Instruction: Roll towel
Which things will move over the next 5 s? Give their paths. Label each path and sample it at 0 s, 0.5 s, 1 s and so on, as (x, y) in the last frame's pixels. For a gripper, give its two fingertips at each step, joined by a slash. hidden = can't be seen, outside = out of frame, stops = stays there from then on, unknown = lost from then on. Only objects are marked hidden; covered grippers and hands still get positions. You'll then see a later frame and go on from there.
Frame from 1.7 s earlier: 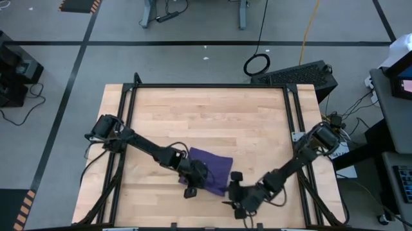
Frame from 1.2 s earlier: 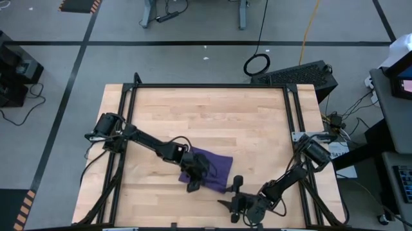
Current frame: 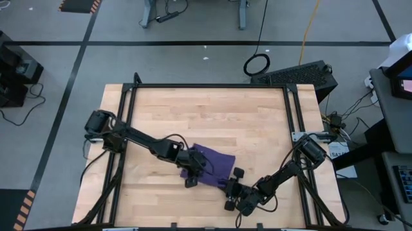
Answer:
purple towel: (209, 166) (209, 166) (209, 166) (210, 166) (209, 178) (208, 177) (209, 174) (210, 172) (209, 172) (210, 174) (207, 179)
robot's left gripper: (202, 170)/(202, 176) (190, 176)/(189, 183) (186, 173)/(185, 180) (188, 171)/(187, 175) (185, 191)/(185, 191) (187, 189)/(187, 189) (188, 185)/(188, 187) (190, 175)/(188, 185) (191, 179)/(189, 188) (191, 178)/(189, 183) (187, 189)/(187, 190)
robot's right gripper: (218, 186)/(219, 183) (218, 186)/(219, 183) (218, 186)/(219, 183) (218, 187)/(219, 184) (223, 200)/(223, 193) (221, 203)/(221, 193) (220, 193)/(220, 191) (220, 192)/(220, 192) (218, 193)/(219, 192) (218, 194)/(218, 194) (219, 204)/(220, 198)

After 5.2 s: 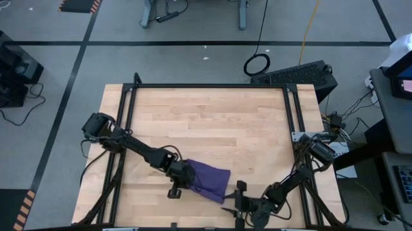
robot's left gripper: (186, 188)/(186, 189) (187, 190)/(187, 191) (187, 191)/(187, 191) (188, 189)/(187, 191) (177, 188)/(176, 198) (186, 197)/(183, 208) (186, 193)/(184, 203) (185, 196)/(185, 196) stops
robot's right gripper: (221, 207)/(222, 198) (213, 206)/(215, 196) (214, 199)/(216, 191) (213, 193)/(213, 192) (213, 198)/(213, 198) (212, 200)/(212, 200) (211, 201)/(211, 201) (212, 203)/(214, 198) (213, 212)/(214, 202) (209, 206)/(210, 194) (208, 200)/(209, 191)

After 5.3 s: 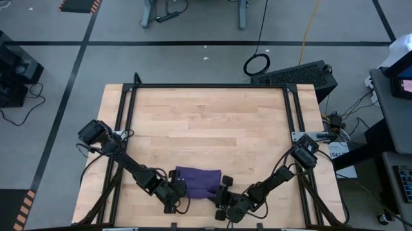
robot's left gripper: (184, 193)/(183, 197) (176, 188)/(175, 200) (180, 194)/(179, 207) (182, 194)/(181, 200) (181, 200)/(180, 201) (182, 198)/(182, 198) (183, 195)/(183, 195) (186, 190)/(186, 190) (188, 187)/(188, 188) (187, 176)/(186, 186) (185, 183)/(184, 189)
robot's right gripper: (208, 196)/(209, 191) (207, 198)/(207, 197) (206, 201)/(206, 200) (205, 204)/(205, 203) (206, 207)/(207, 204) (213, 209)/(213, 200) (212, 214)/(212, 203) (210, 206)/(211, 196) (211, 199)/(213, 190) (212, 196)/(215, 187) (212, 195)/(215, 186)

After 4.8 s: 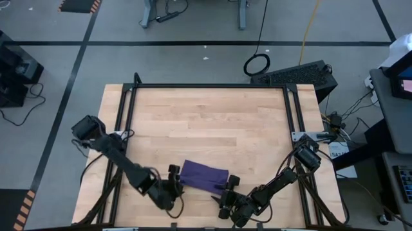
purple towel: (203, 177) (203, 177) (204, 177) (204, 177) (203, 180) (203, 183) (203, 182) (202, 183) (201, 186) (201, 189) (200, 191)
robot's left gripper: (186, 182)/(184, 192) (185, 181)/(185, 188) (186, 178)/(185, 188) (186, 178)/(185, 183) (183, 188)/(183, 188) (183, 189)/(183, 190) (184, 186)/(183, 187) (183, 182)/(182, 186) (181, 184)/(177, 195) (181, 188)/(177, 199) (180, 189)/(180, 190)
robot's right gripper: (212, 195)/(215, 186) (212, 195)/(215, 186) (212, 195)/(215, 186) (212, 196)/(215, 187) (218, 207)/(218, 197) (216, 200)/(218, 191) (213, 196)/(215, 188) (213, 195)/(213, 194) (216, 201)/(216, 200) (215, 203)/(215, 202) (212, 202)/(212, 200)

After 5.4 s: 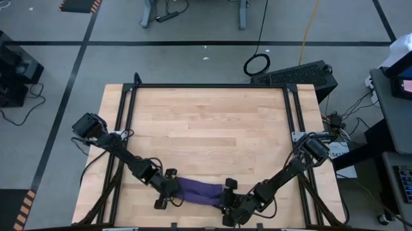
robot's left gripper: (176, 196)/(176, 196) (176, 196)/(175, 197) (177, 194)/(177, 194) (182, 184)/(182, 191) (183, 184)/(180, 195) (183, 186)/(180, 196) (185, 182)/(184, 190) (184, 183)/(184, 184) stops
robot's right gripper: (213, 205)/(214, 198) (214, 216)/(214, 207) (211, 208)/(212, 198) (213, 201)/(215, 192) (213, 201)/(215, 192) (213, 200)/(215, 193) (214, 202)/(215, 195) (215, 206)/(216, 198) (216, 207)/(217, 200) (216, 205)/(218, 193) (214, 200)/(217, 190)

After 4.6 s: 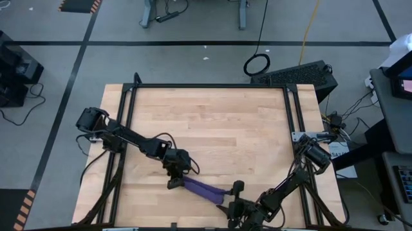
purple towel: (203, 189) (205, 190) (205, 187) (203, 182) (203, 177) (202, 184) (200, 192) (199, 189) stops
robot's left gripper: (183, 185)/(183, 186) (183, 185)/(183, 185) (184, 183)/(184, 184) (183, 179)/(182, 186) (189, 174)/(187, 182) (190, 171)/(188, 176) (179, 187)/(179, 187) (179, 187)/(179, 187) (178, 189)/(178, 189) (178, 188)/(178, 189) (175, 187)/(174, 190)
robot's right gripper: (216, 205)/(218, 192) (214, 199)/(216, 191) (212, 195)/(213, 192) (214, 193)/(214, 192) (215, 189)/(215, 189) (215, 190)/(215, 189) (218, 209)/(219, 198) (213, 205)/(216, 193) (213, 204)/(215, 192) (211, 197)/(213, 189) (211, 195)/(211, 194)

